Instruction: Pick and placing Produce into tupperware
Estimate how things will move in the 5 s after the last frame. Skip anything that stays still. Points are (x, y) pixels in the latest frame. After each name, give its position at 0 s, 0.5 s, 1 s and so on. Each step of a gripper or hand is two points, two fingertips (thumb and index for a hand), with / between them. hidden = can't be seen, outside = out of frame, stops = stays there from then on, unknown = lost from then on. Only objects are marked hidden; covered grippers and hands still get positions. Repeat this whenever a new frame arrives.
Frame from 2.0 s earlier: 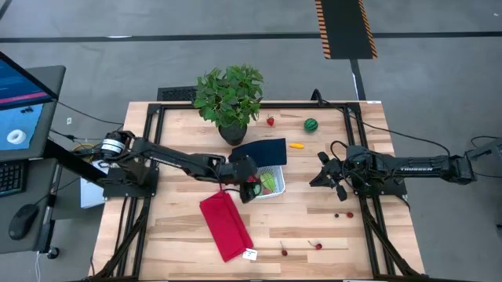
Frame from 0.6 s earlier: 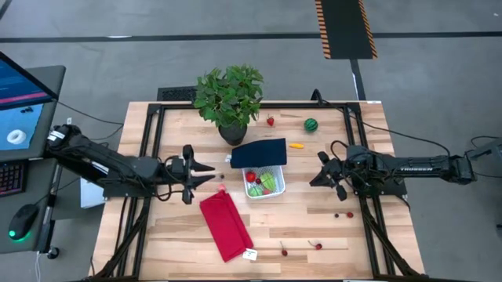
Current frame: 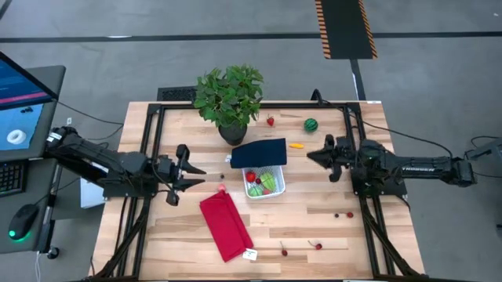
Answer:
robot's left gripper: (207, 173)/(206, 179) (200, 171)/(199, 177) (201, 176)/(201, 182) (193, 170)/(192, 175) (193, 172)/(192, 178) stops
robot's right gripper: (307, 156)/(307, 154) (322, 136)/(324, 136) (325, 141)/(326, 140) (326, 137)/(328, 137) (307, 137)/(309, 137) (302, 138)/(304, 138) (311, 130)/(313, 130) (315, 129)/(317, 129) (311, 128)/(313, 129) (309, 125)/(317, 129) (305, 121)/(320, 131)

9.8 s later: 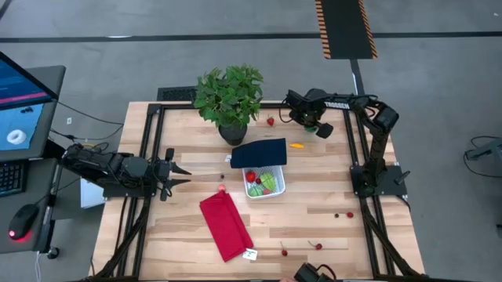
toy watermelon: (311, 125) (311, 125) (309, 123) (313, 118) (317, 113) (318, 111) (318, 111) (316, 111) (312, 114) (302, 123) (290, 136)
human hand: (292, 280)/(287, 278) (292, 280)/(288, 280) outside outside (311, 266)/(306, 261) (310, 264)/(305, 259) (309, 262)/(304, 258) (309, 264)/(305, 259) (306, 272)/(302, 267) outside outside
robot's right gripper: (302, 125)/(317, 134) (303, 126)/(314, 132) (303, 127)/(311, 133) (308, 121)/(322, 130) (309, 108)/(324, 116) (310, 106)/(325, 114) (308, 108)/(324, 115) (309, 109)/(321, 115) (305, 113)/(317, 118) (300, 114)/(313, 119) (288, 133)/(302, 137)

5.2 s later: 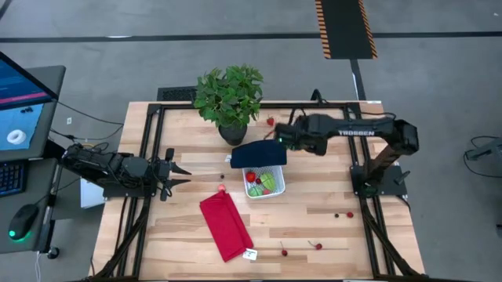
toy watermelon: (285, 141) (270, 167) hidden hidden (261, 172) stops
robot's right gripper: (287, 141)/(302, 145) (272, 163)/(287, 164) (257, 175)/(272, 176) (256, 173)/(274, 175) (267, 195)/(285, 192) (273, 232)/(290, 227) (277, 246)/(296, 245) (276, 255)/(295, 256) stops

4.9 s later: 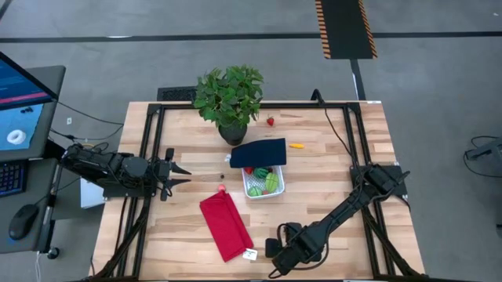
robot's right gripper: (277, 254)/(294, 255) (278, 254)/(294, 255) (279, 255)/(294, 256) (281, 253)/(289, 254) (280, 251)/(285, 252) (278, 245)/(282, 245) (275, 237)/(277, 237) (269, 214)/(272, 214) (266, 201)/(268, 201) (264, 189)/(266, 188) (262, 186)/(267, 186)

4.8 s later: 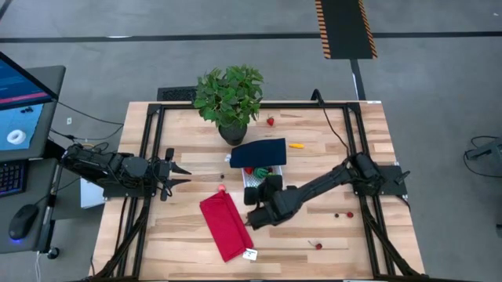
toy watermelon: (261, 172) (265, 178) (269, 185) (270, 188) stops
white plastic container: (262, 173) (266, 178) (270, 184) stops
navy blue cloth: (260, 154) (264, 159) (267, 165) (269, 167) stops
red toy tomato: (249, 169) (253, 173) (258, 177) hidden hidden hidden hidden hidden hidden hidden hidden
robot's right gripper: (263, 186)/(266, 186) (262, 186)/(272, 186) (276, 201)/(286, 202) (281, 205)/(288, 205) (291, 221)/(299, 223) (297, 240)/(307, 246) (296, 237)/(301, 245) (287, 228)/(292, 236) (299, 231)/(307, 244) (313, 245)/(327, 251) (310, 249)/(325, 254)

